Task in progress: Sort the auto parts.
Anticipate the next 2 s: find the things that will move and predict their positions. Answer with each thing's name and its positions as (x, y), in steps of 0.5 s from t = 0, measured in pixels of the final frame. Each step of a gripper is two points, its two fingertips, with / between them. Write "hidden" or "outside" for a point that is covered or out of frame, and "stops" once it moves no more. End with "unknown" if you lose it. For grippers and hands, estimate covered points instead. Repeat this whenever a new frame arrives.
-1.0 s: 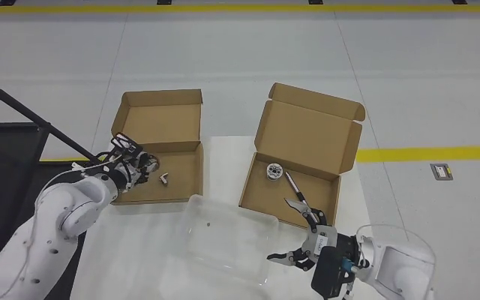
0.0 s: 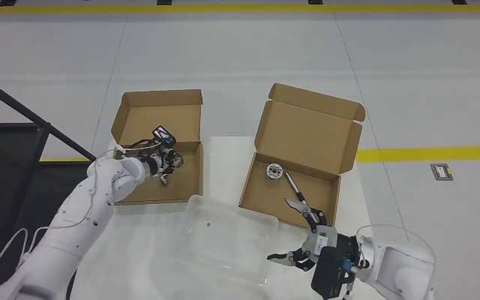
round silver metal part: (175, 160) (182, 168) (182, 173) stops
robot's left gripper: (175, 155)/(179, 158) (181, 162)/(185, 166) (182, 167)/(186, 170) (179, 158)/(192, 168) (185, 140)/(199, 152)

